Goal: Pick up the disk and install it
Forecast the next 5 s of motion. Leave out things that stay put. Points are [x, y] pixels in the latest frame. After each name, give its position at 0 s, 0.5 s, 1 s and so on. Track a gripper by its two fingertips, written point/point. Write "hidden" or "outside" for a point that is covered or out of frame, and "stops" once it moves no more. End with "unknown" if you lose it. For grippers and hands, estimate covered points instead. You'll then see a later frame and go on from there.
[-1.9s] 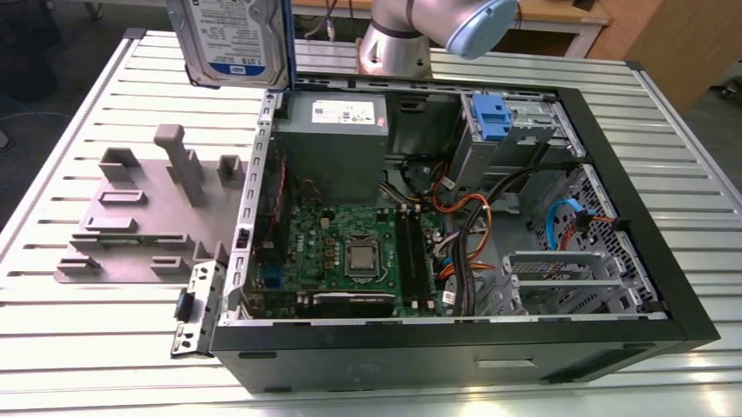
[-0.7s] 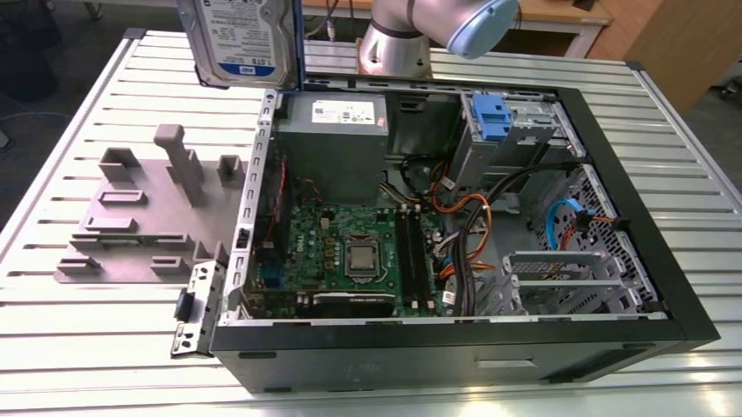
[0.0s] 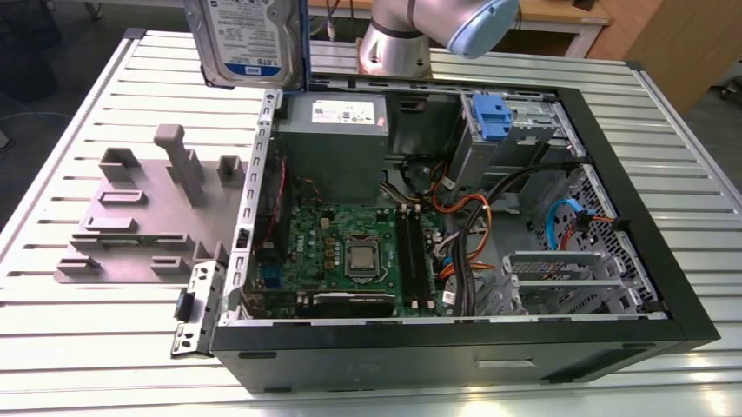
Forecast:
hard disk in blue caddy: [246, 17] [250, 17] [255, 18] [260, 18] [265, 19] [271, 19] [276, 19] [282, 19] [287, 19] [292, 20] [296, 20]

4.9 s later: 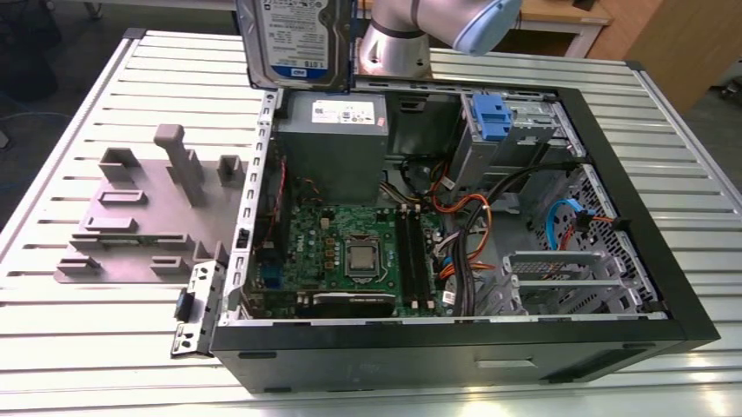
hard disk in blue caddy: [296, 20] [299, 20] [304, 20] [309, 20] [313, 21] [317, 21] [322, 21] [327, 21] stops

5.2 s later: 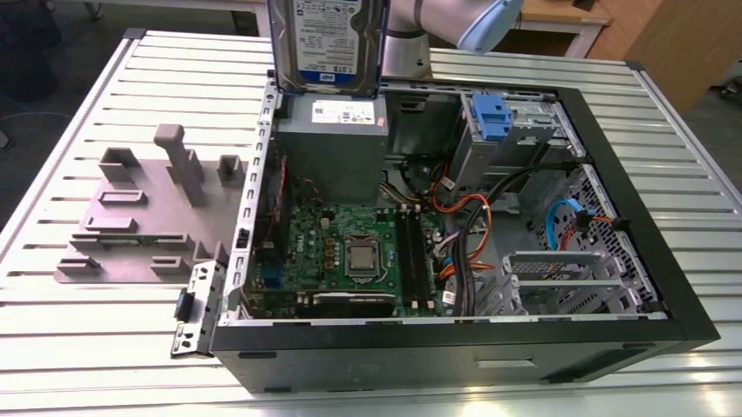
hard disk in blue caddy: [329, 23] [329, 28] [331, 32] [337, 36] [343, 40] [349, 44] [355, 47] [369, 50] [380, 53] [388, 54] [396, 55]
gripper: outside outside outside outside/[289, 3] outside/[290, 8] outside/[303, 11] outside/[317, 14] [333, 1]/[330, 17] [344, 4]/[342, 19] [354, 5]/[352, 21] [363, 7]/[362, 22]

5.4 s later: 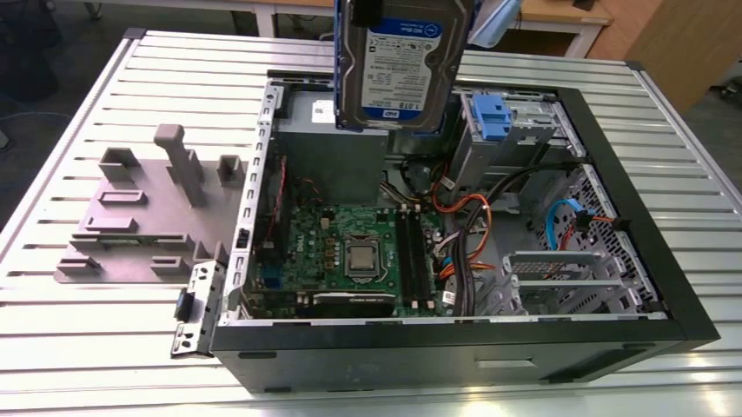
hard disk in blue caddy: [402, 56] [416, 57] [421, 58] [421, 58] [421, 59] [422, 61] [422, 62] [423, 63] [424, 67] [425, 74] [426, 80]
gripper: [370, 7]/[369, 23] [384, 9]/[384, 25] [385, 9]/[386, 25] [385, 9]/[386, 25] [385, 9]/[386, 25] [385, 4]/[385, 22] [386, 8]/[386, 26] [386, 14]/[387, 32] [387, 19]/[387, 39] [387, 22]/[388, 42] [387, 29]/[389, 50]

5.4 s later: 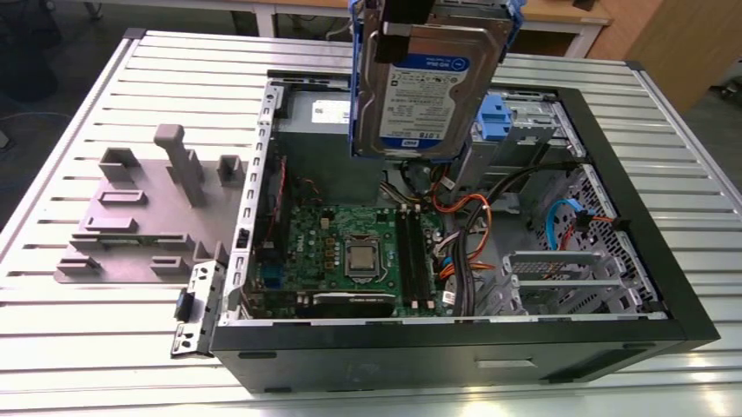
hard disk in blue caddy: [427, 85] [428, 93] [430, 101] [432, 107] [435, 112] [437, 118] [439, 123] [449, 125] [459, 126] [469, 130] [478, 136]
gripper: [388, 35]/[390, 57] [389, 44]/[391, 66] [390, 53]/[392, 76] [391, 59]/[393, 82] [391, 64]/[393, 87] [393, 67]/[395, 90] [396, 75]/[399, 99] [405, 78]/[408, 102] [418, 80]/[422, 104] [430, 82]/[434, 106] [438, 87]/[444, 112]

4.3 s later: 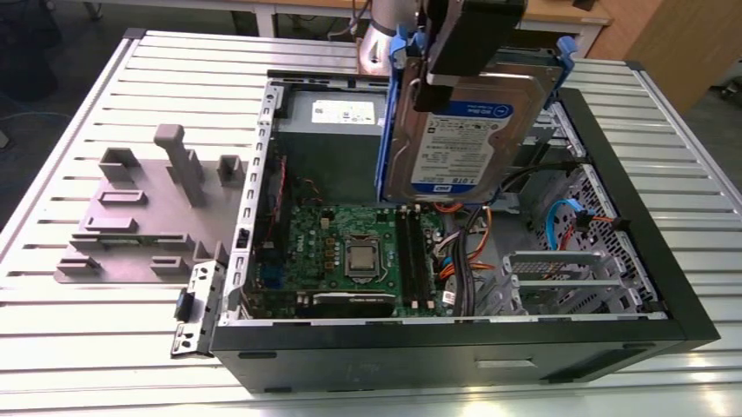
hard disk in blue caddy: [465, 127] [475, 134] [484, 140] [492, 145] [500, 150] [508, 154] [516, 160] [523, 167] [531, 174] [544, 177] [552, 179]
gripper: [426, 81]/[430, 105] [435, 85]/[440, 109] [442, 93]/[448, 118] [448, 100]/[454, 126] [457, 107]/[464, 133] [469, 111]/[476, 137] [477, 117]/[485, 144] [485, 125]/[493, 152] [494, 132]/[503, 159] [506, 135]/[516, 163] [517, 138]/[528, 166]

